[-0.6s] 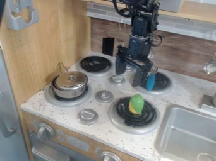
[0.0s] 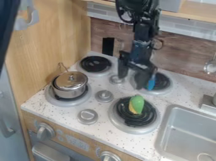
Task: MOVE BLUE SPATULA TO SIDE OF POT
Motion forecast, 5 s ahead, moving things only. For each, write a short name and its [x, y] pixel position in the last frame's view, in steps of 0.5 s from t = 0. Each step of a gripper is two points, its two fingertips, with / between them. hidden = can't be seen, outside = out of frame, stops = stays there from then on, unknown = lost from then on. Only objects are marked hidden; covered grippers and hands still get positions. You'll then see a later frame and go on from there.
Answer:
blue-handled spatula: [152, 79] [152, 79] [152, 79] [152, 79] [152, 79] hidden hidden hidden hidden hidden [119, 87]
black robot gripper: [121, 78]/[138, 89] [126, 79]/[145, 88] [130, 81]/[152, 86] [142, 94]/[162, 97] [144, 92]/[163, 95] [144, 92]/[154, 94] [143, 92]/[152, 95] [138, 84]/[147, 87] [121, 87]/[132, 91] [104, 90]/[117, 95] [94, 91]/[108, 97]

